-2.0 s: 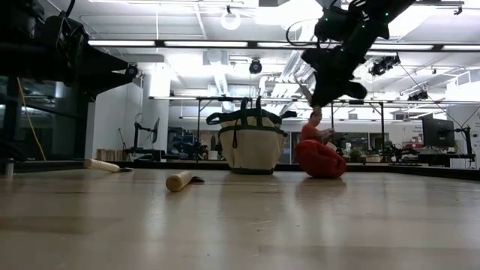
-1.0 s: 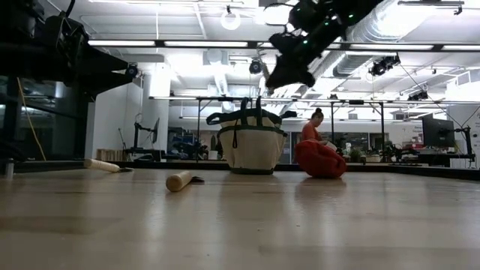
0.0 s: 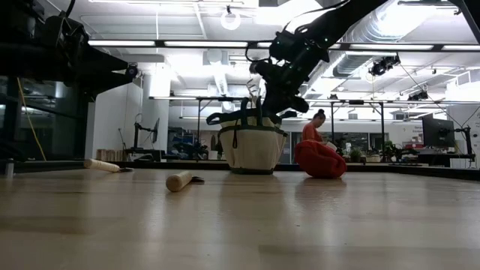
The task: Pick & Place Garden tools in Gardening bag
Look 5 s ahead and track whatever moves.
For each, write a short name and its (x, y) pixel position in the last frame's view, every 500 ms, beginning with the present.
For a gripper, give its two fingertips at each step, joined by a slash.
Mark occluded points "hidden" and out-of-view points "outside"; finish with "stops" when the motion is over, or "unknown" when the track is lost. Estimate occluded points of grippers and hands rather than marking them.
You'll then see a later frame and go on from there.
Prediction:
robot's right gripper: (261, 114)/(264, 116) (260, 113)/(262, 115) (267, 117)/(269, 120) (269, 119)/(272, 122) (269, 112)/(273, 115) (269, 101)/(278, 107) (291, 108)/(302, 112) (313, 115)/(324, 118) (329, 114)/(338, 119) (340, 112)/(350, 117) (342, 110)/(352, 116)

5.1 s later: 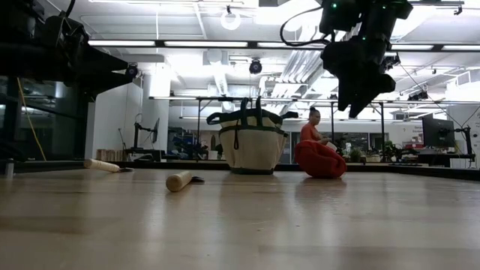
robot's right gripper: (343, 110)/(352, 116) (349, 120)/(359, 125) (354, 122)/(365, 128) (356, 120)/(368, 127) (340, 113)/(352, 121) (328, 105)/(340, 115) (312, 116)/(328, 126) (308, 115)/(325, 124) (307, 116)/(325, 123) (307, 127)/(326, 132) (307, 129)/(326, 133)

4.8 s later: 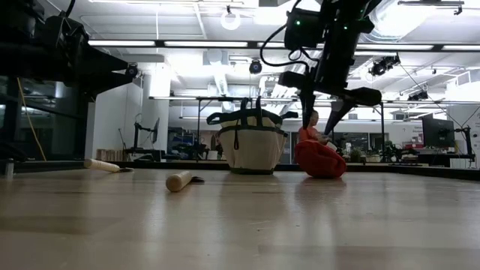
red rolled gloves: (320, 160) (320, 160) (320, 160) (328, 161) (339, 162) stops
robot's right gripper: (307, 129)/(326, 133) (306, 128)/(328, 133) (308, 143)/(338, 146) (310, 155)/(340, 156) (322, 154)/(351, 153) (323, 115)/(344, 119) (348, 113)/(364, 123) (375, 87)/(381, 107) (376, 37)/(357, 55) (388, 37)/(366, 58) (394, 46)/(372, 65)

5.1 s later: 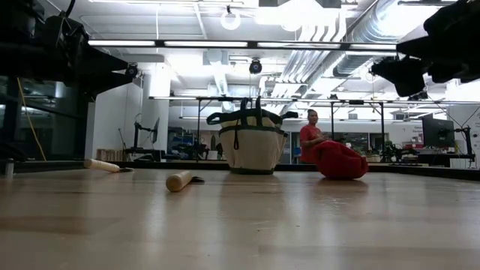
robot's left gripper: (132, 81)/(128, 68) (132, 81)/(128, 68) (132, 81)/(128, 68) (132, 81)/(128, 68) (132, 81)/(128, 68) (131, 81)/(128, 67) (131, 83)/(128, 63) (128, 86)/(128, 66) (119, 107)/(128, 93) (116, 130)/(131, 122) (110, 131)/(128, 129)

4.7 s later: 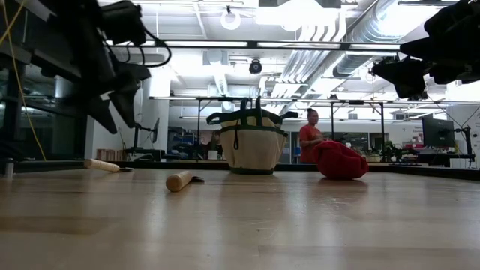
robot's left gripper: (116, 130)/(133, 124) (106, 136)/(125, 135) (100, 149)/(120, 150) (95, 160)/(115, 162) (81, 165)/(101, 168) (89, 165)/(107, 169) (98, 166)/(116, 168) (97, 172)/(115, 175) (100, 173)/(116, 175) (106, 174)/(115, 175) (108, 174)/(114, 175)

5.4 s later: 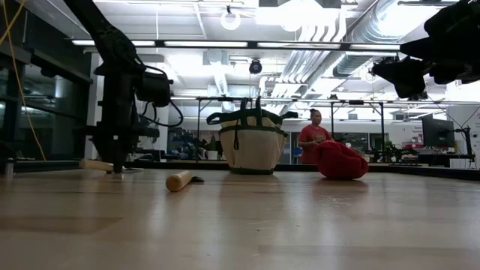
wooden-handled trowel: (109, 167) (157, 149) (191, 127) (204, 120) (208, 114) (211, 118) (215, 117) (223, 113) (231, 110) (234, 110) (238, 110)
robot's left gripper: (113, 173)/(119, 173) (163, 150)/(168, 148) (196, 127)/(199, 125) (208, 120)/(210, 119) (213, 109)/(215, 108) (216, 118)/(218, 116) (221, 108)/(223, 106) (228, 106)/(230, 104) (236, 104)/(237, 102) stops

